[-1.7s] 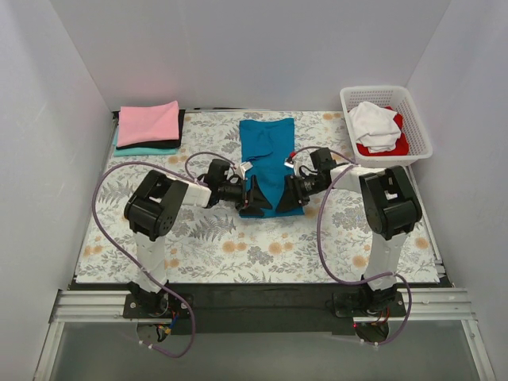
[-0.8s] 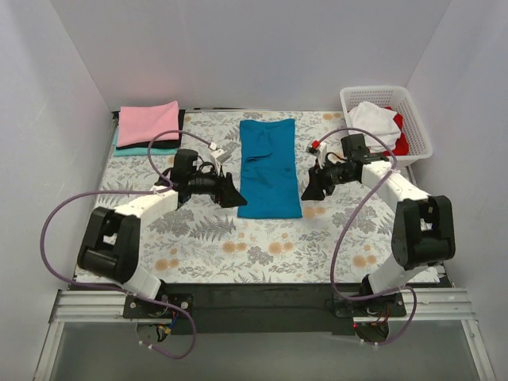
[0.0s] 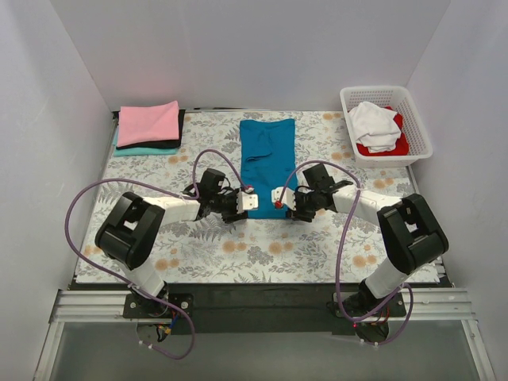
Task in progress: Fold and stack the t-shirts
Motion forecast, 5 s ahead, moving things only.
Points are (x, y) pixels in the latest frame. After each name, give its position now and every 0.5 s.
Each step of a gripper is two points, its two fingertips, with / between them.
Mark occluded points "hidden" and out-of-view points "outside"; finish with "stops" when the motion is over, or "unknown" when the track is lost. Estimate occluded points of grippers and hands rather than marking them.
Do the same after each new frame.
teal blue t-shirt: (269, 169) (269, 169) (265, 164) (258, 200) (255, 206) (252, 200) (254, 230) stops
robot's left gripper: (247, 206)/(247, 218) (248, 211)/(248, 213) (248, 181)/(248, 183) (241, 222)/(241, 224) (230, 204)/(230, 206) (227, 181)/(228, 182) (229, 210)/(230, 212) (238, 199)/(240, 213) (255, 207)/(255, 218) (257, 214)/(257, 216) (258, 202)/(258, 204)
robot's right gripper: (293, 219)/(292, 209) (293, 213)/(293, 213) (294, 178)/(294, 178) (297, 219)/(297, 219) (280, 193)/(280, 193) (272, 180)/(272, 180) (279, 216)/(279, 216) (269, 189)/(269, 188) (259, 197)/(259, 197) (253, 211)/(253, 211) (254, 218)/(254, 218)

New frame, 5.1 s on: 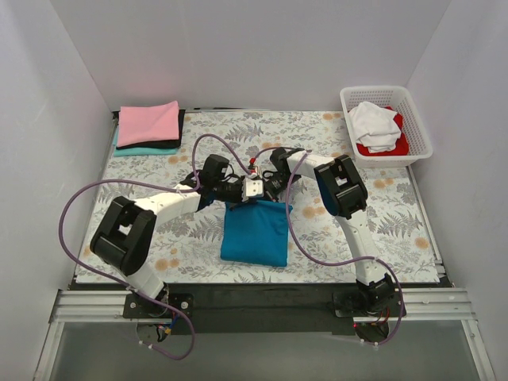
teal blue t-shirt: (255, 233) (255, 233) (255, 233) (255, 233) (255, 233) (254, 223) (256, 209) (256, 203) stops
robot's left gripper: (257, 201)/(257, 203) (255, 195)/(256, 203) (238, 184)/(241, 194) (232, 190)/(238, 199) (231, 201)/(234, 204) (227, 187)/(227, 188) (222, 173)/(229, 177) (237, 194)/(247, 193) (245, 226)/(255, 214) (234, 218)/(243, 208) (243, 180)/(252, 172)
robot's right gripper: (254, 218)/(254, 218) (254, 217)/(254, 217) (255, 188)/(258, 182) (279, 199)/(281, 193) (286, 206)/(287, 203) (287, 190)/(287, 190) (285, 176)/(291, 168) (266, 194)/(275, 189) (265, 222)/(275, 230) (272, 208)/(281, 211) (261, 176)/(270, 176)

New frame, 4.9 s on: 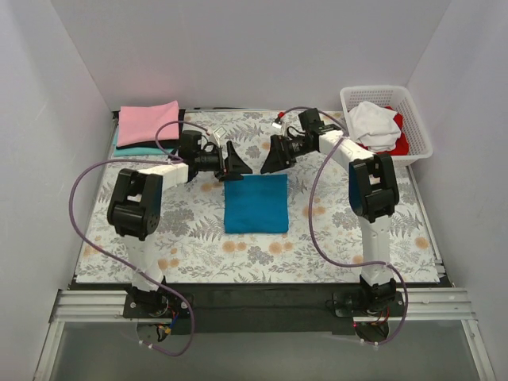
teal blue t-shirt: (256, 204) (256, 203) (258, 202) (258, 202) (258, 202) (258, 202) (261, 199) (257, 199) (243, 189) (213, 154) (198, 134)
robot's left gripper: (243, 178)/(252, 171) (229, 181)/(236, 170) (168, 149)/(184, 143) (164, 180)/(179, 168) (166, 186)/(181, 173) (179, 208)/(191, 193) (212, 205)/(220, 187) (236, 197)/(242, 180) (233, 172)/(235, 171) (202, 132)/(204, 132) (187, 119)/(189, 119)
robot's right gripper: (261, 172)/(269, 171) (270, 174)/(278, 177) (264, 159)/(276, 146) (233, 223)/(239, 204) (230, 231)/(232, 223) (233, 224)/(233, 224) (236, 209)/(236, 209) (229, 206)/(229, 206) (228, 213)/(234, 195) (264, 196)/(276, 177) (266, 200)/(277, 181)

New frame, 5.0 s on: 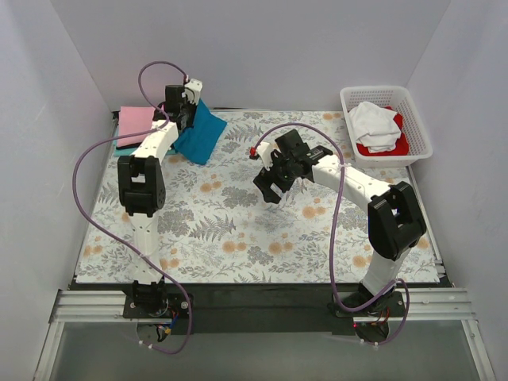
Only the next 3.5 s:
teal blue t-shirt: (198, 133) (186, 119) (187, 117) (177, 115) (166, 119) (159, 124) (154, 125) (154, 125)
robot's left gripper: (187, 118)/(189, 119) (182, 105)/(184, 106) (181, 104)/(183, 105) (171, 98)/(173, 99) (148, 110)/(150, 110) (139, 112)/(142, 113) (109, 112)/(132, 113) (157, 89)/(181, 92)
robot's right gripper: (266, 200)/(277, 181) (266, 199)/(277, 180) (266, 199)/(277, 180) (265, 199)/(277, 180) (264, 199)/(276, 181) (266, 201)/(278, 183) (288, 182)/(303, 168) (313, 158)/(332, 145)

